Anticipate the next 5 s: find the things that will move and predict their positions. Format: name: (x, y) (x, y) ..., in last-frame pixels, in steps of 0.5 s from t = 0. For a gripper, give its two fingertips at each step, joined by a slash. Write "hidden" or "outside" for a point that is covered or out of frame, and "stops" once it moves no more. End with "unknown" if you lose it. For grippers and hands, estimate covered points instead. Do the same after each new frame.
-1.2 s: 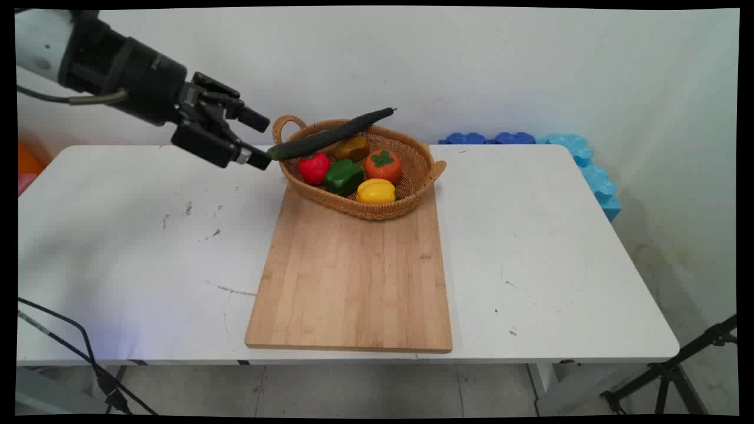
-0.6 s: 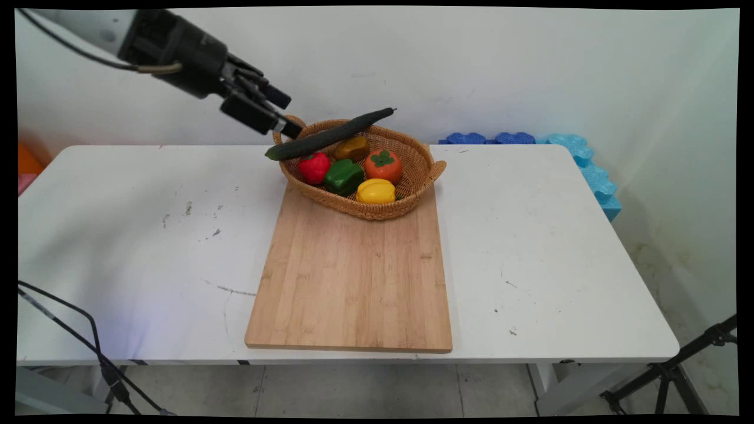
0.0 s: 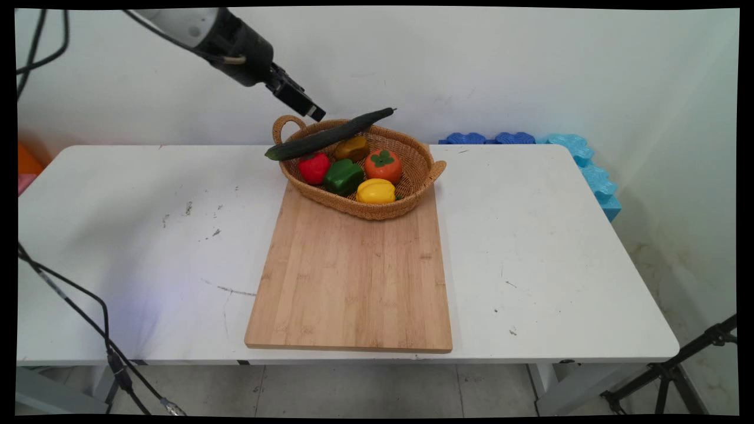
dark green cucumber: (330, 135) (330, 135) (330, 135) (330, 135) (330, 136) (332, 136) (333, 127) (334, 104) (335, 91) (337, 109) (342, 164)
black robot gripper: (319, 119)/(323, 113) (325, 125)/(326, 117) (331, 131)/(329, 121) (336, 137)/(333, 125) (339, 143)/(335, 130) (338, 141)/(335, 130) (339, 133)/(336, 121) (339, 112)/(336, 100) (339, 102)/(336, 89) (338, 122)/(336, 107) (340, 177)/(338, 160)

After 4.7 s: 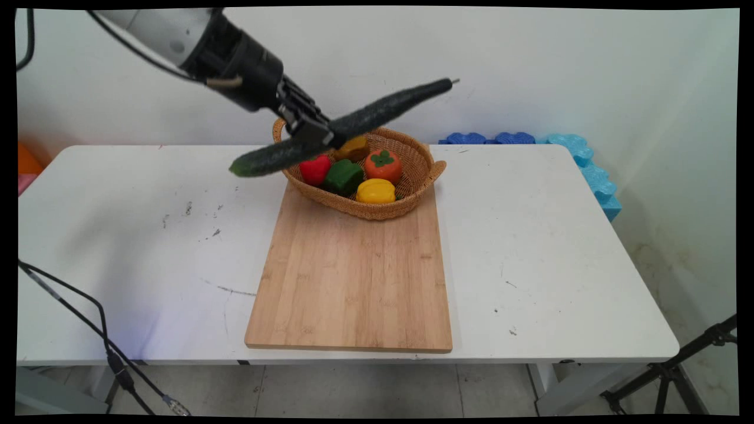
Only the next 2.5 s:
dark green cucumber: (339, 131) (344, 192) (348, 240) (346, 273) (345, 286) (346, 296)
black robot gripper: (338, 144)/(336, 127) (342, 205)/(339, 188) (344, 254)/(342, 237) (342, 286)/(341, 269) (342, 299)/(341, 280) (344, 308)/(344, 283)

